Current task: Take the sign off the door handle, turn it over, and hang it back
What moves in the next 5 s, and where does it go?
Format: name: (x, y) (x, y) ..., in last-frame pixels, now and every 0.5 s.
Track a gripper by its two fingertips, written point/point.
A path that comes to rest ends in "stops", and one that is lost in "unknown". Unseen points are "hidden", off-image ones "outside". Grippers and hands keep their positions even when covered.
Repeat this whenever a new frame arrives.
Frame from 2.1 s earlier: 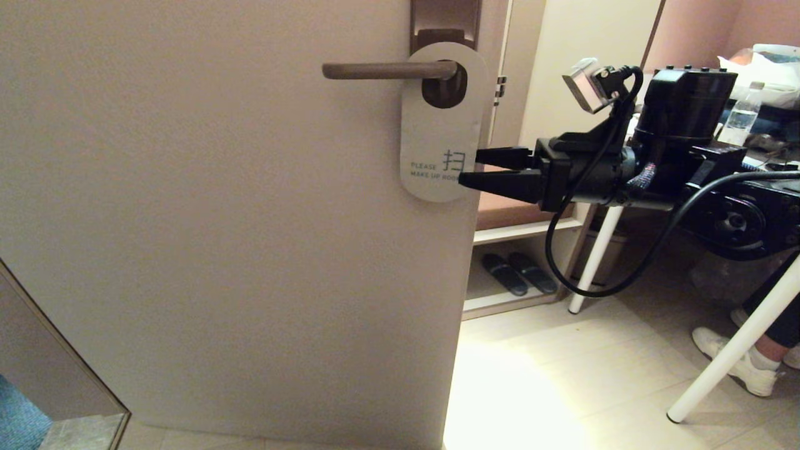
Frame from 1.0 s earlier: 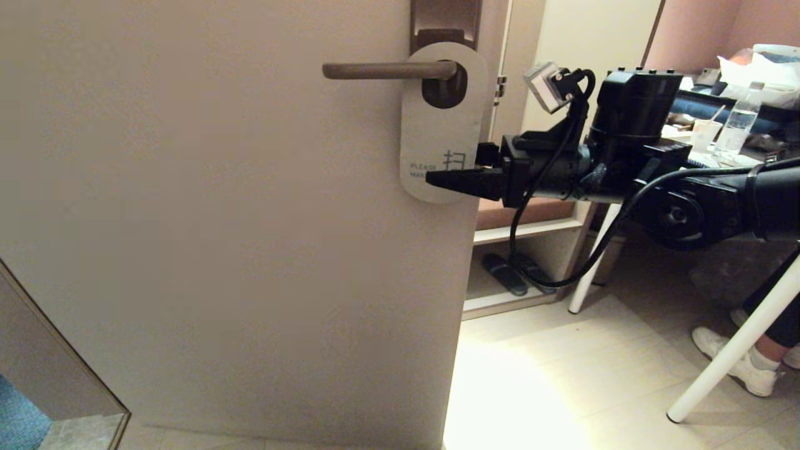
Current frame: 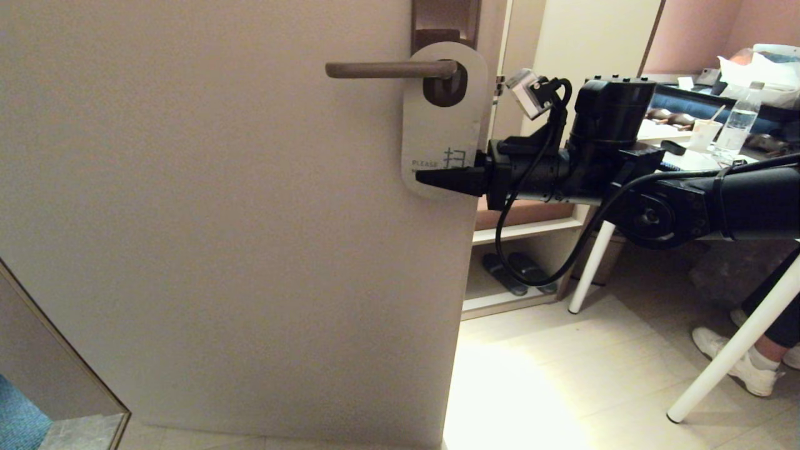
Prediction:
white door hanger sign: (445, 121) (446, 118) (446, 115) (444, 108) (442, 118) (433, 116) (417, 115) (403, 115) (389, 114) (375, 114) (361, 106)
robot's right gripper: (417, 171)/(425, 155) (422, 159)/(422, 158) (422, 152)/(423, 151) (416, 145)/(417, 144) (420, 153)/(421, 152) (412, 150)/(414, 150) (397, 149)/(398, 149) (381, 148)/(383, 147) (381, 149)/(383, 149) (371, 145)/(373, 145) (358, 136)/(360, 136)

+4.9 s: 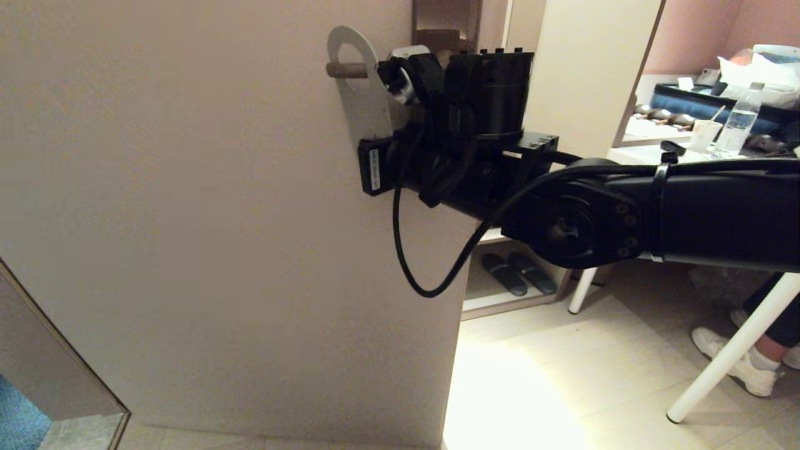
white door hanger sign: (365, 106) (352, 107) (346, 108) (338, 110) (325, 118) (314, 127) (324, 138) (343, 157) (358, 209) (368, 223) (380, 247)
robot's right gripper: (362, 138)/(364, 137) (347, 139)/(349, 139) (339, 143)/(341, 142) (328, 142)/(330, 141) (307, 151)/(309, 150) (302, 171)/(305, 170) (308, 191)/(310, 190) (326, 219)/(328, 217) (339, 278)/(341, 276) (350, 296)/(352, 293) (356, 328)/(358, 324)

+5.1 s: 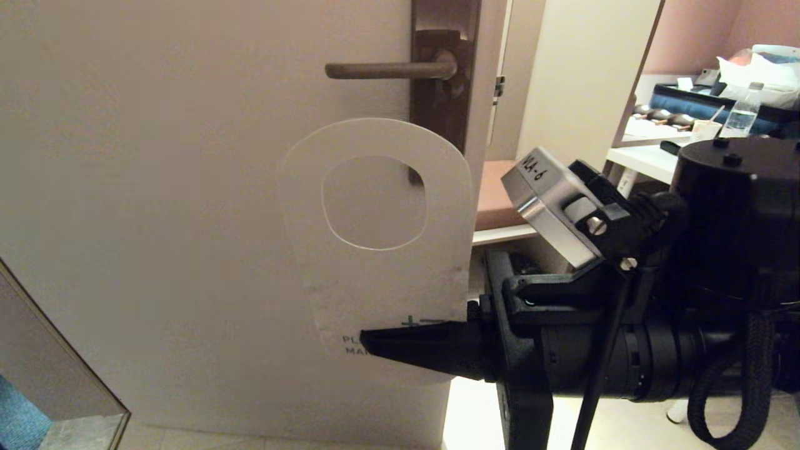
white door hanger sign: (381, 250) (407, 251) (433, 252) (437, 253) (421, 249) (401, 249) (365, 256) (345, 270) (344, 266) (338, 268) (333, 271)
robot's left gripper: outside (87, 367)/(87, 370) (218, 321)/(219, 323) (302, 313)/(308, 335) (321, 274)/(346, 335) (346, 281)/(384, 364) (360, 266)/(407, 347) (369, 266)/(421, 352) (379, 281)/(432, 382) (377, 276)/(431, 378) (377, 268)/(432, 371)
robot's right gripper: (357, 334)/(358, 330) (374, 350)/(375, 346) (416, 326)/(416, 323) (411, 329)/(411, 326) (396, 319)/(397, 316) (379, 326)/(379, 323) (347, 329)/(348, 326) (333, 346)/(333, 342) (330, 341)/(331, 338) (325, 346)/(325, 342) (318, 355)/(318, 351)

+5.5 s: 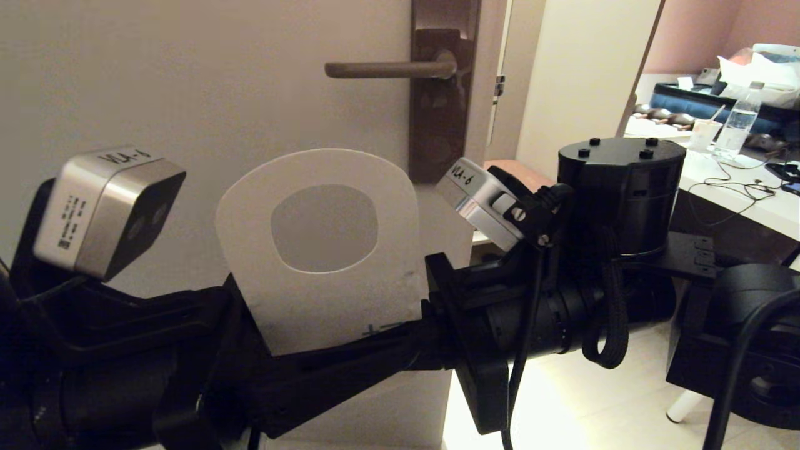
white door hanger sign: (328, 273) (319, 291) (308, 305) (296, 296) (265, 283) (233, 269) (198, 260) (162, 279) (154, 289) (169, 296) (182, 283)
robot's left gripper: (392, 294)/(418, 346) (401, 326)/(408, 342) (396, 338)/(403, 355) (382, 321)/(388, 336) (351, 287)/(357, 298) (323, 285)/(328, 296) (296, 274)/(302, 284) (269, 285)/(273, 297) (257, 294)/(264, 305) (253, 295)/(260, 304) (261, 291)/(269, 299)
robot's right gripper: (317, 354)/(318, 350) (316, 352)/(317, 348) (311, 384)/(322, 317) (334, 438)/(345, 329) (408, 383)/(421, 304) (502, 314)/(502, 313) (639, 295)/(640, 295) (740, 379)/(741, 378) outside outside outside

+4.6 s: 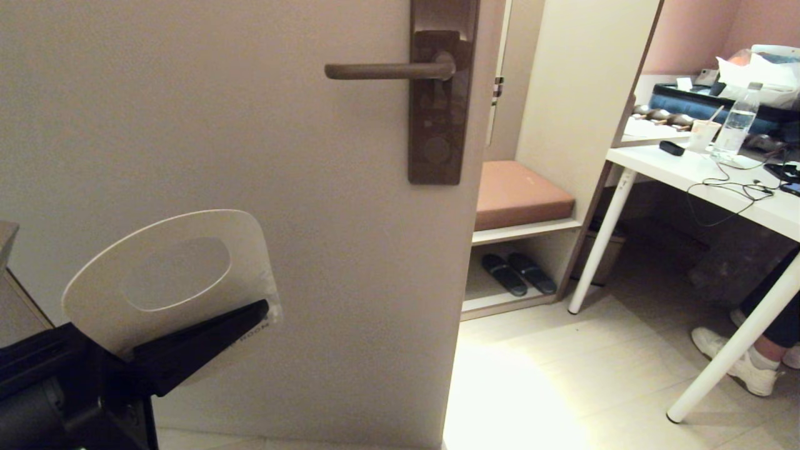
white door hanger sign: (172, 297) (184, 279) (199, 200) (201, 183) (201, 159) (216, 136) (233, 121) (249, 115) (263, 114) (276, 113) (288, 113)
robot's left gripper: (254, 296)/(261, 305) (258, 281)/(265, 289) (247, 212)/(256, 216) (245, 193)/(255, 196) (246, 172)/(255, 172) (252, 149)/(261, 147) (263, 135)/(271, 132) (278, 130)/(286, 128) (290, 127)/(298, 125) (298, 131)/(306, 129) (307, 127)/(315, 125)

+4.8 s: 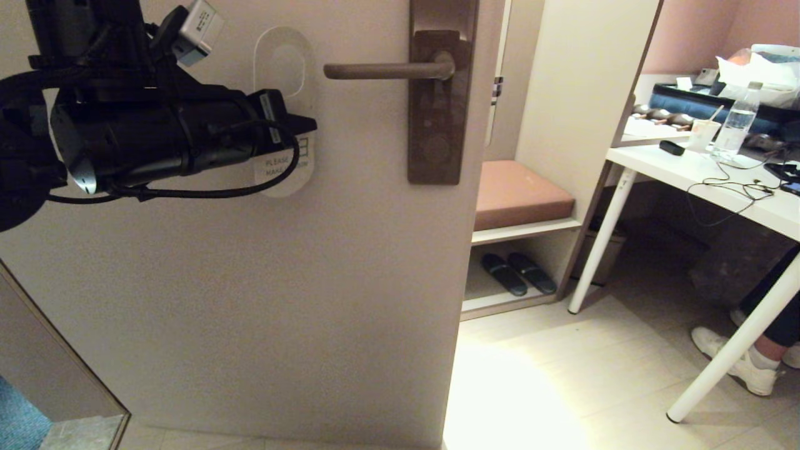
white door hanger sign: (284, 112) (295, 114) (304, 115) (311, 112) (317, 111) (322, 116) (324, 118) (332, 120) (347, 121) (363, 121) (371, 124)
robot's left gripper: (303, 128)/(311, 126) (314, 130)/(323, 128) (320, 130)/(328, 128) (326, 126)/(334, 124) (333, 124)/(341, 122) (339, 131)/(348, 129) (341, 133)/(350, 131) (345, 134)/(354, 133) (360, 135)/(370, 134) (377, 134)/(387, 134) (387, 137)/(397, 136)

